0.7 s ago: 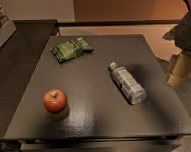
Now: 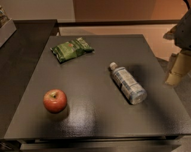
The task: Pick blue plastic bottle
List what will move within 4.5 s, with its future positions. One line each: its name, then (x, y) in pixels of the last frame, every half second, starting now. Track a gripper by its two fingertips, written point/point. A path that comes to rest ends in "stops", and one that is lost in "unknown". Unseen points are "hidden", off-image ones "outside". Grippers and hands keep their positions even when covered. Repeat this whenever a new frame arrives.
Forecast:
blue plastic bottle: (129, 84) (129, 84) (129, 84) (129, 84) (129, 84) (129, 84) (129, 84) (131, 76) (133, 67) (135, 61)
robot gripper: (167, 86)/(164, 37) (150, 84)/(159, 39) (133, 83)/(153, 42) (116, 85)/(145, 52) (106, 87)/(142, 64) (111, 87)/(138, 71) (117, 88)/(135, 78) (119, 79)/(137, 69) (122, 71)/(140, 60) (123, 65)/(142, 55)

